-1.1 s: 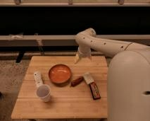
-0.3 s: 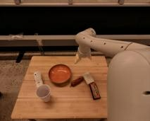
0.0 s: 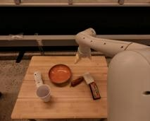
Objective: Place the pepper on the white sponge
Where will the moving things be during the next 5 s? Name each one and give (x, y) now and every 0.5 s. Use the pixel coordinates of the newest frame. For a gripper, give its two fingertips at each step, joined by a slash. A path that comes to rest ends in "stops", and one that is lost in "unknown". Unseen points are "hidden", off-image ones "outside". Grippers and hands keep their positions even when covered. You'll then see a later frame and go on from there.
robot's right gripper: (75, 64)/(89, 60) (75, 64)/(89, 60) (75, 64)/(89, 60) (75, 64)/(89, 60) (74, 70)/(88, 66) (72, 81)/(87, 77) (68, 82)/(82, 79) (69, 81)/(83, 79) (71, 81)/(85, 80) (71, 80)/(85, 80) (74, 78)/(88, 79)

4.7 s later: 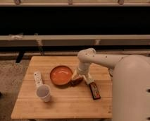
dark red pepper: (77, 81) (77, 81) (77, 82) (76, 82) (76, 82) (75, 82) (75, 81) (77, 79) (78, 77) (82, 76) (87, 76)
orange bowl: (61, 76) (61, 76) (61, 76) (60, 75) (59, 75) stops
robot's right gripper: (72, 80)/(86, 80) (75, 78)/(90, 79) (72, 81)/(86, 79) (67, 85)/(82, 81) (67, 85)/(81, 82) (70, 85)/(79, 83) (74, 84)/(77, 84) (72, 85)/(79, 83) (76, 82)/(77, 82) (82, 79)/(83, 79) (85, 79)/(88, 78)

